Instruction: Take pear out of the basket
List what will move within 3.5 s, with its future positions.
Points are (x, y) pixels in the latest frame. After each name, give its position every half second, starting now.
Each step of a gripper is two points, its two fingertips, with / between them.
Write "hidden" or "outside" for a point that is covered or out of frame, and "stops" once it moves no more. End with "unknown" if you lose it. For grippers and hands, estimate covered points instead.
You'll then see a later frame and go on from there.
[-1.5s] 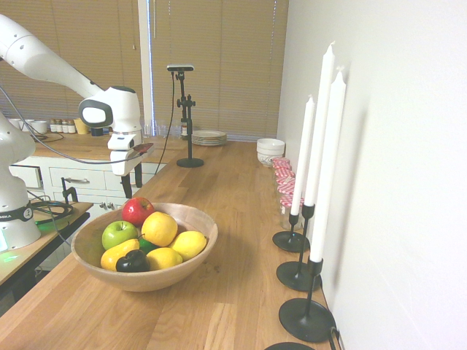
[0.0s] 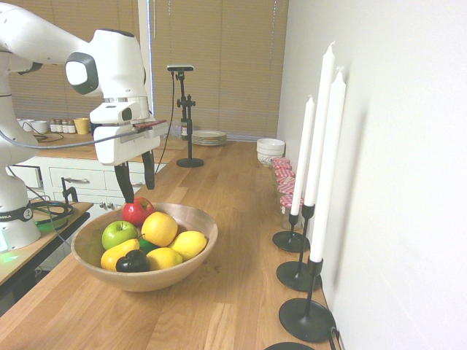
round yellow pear: (159, 229) (159, 229) (158, 228) (161, 223) (169, 192) (177, 149) (176, 171) (176, 192)
robot gripper: (130, 203)/(151, 189) (142, 233)/(161, 216) (145, 247)/(163, 227) (148, 242)/(164, 223) (158, 208)/(171, 188) (170, 161)/(177, 148) (170, 182)/(177, 170) (170, 203)/(177, 192)

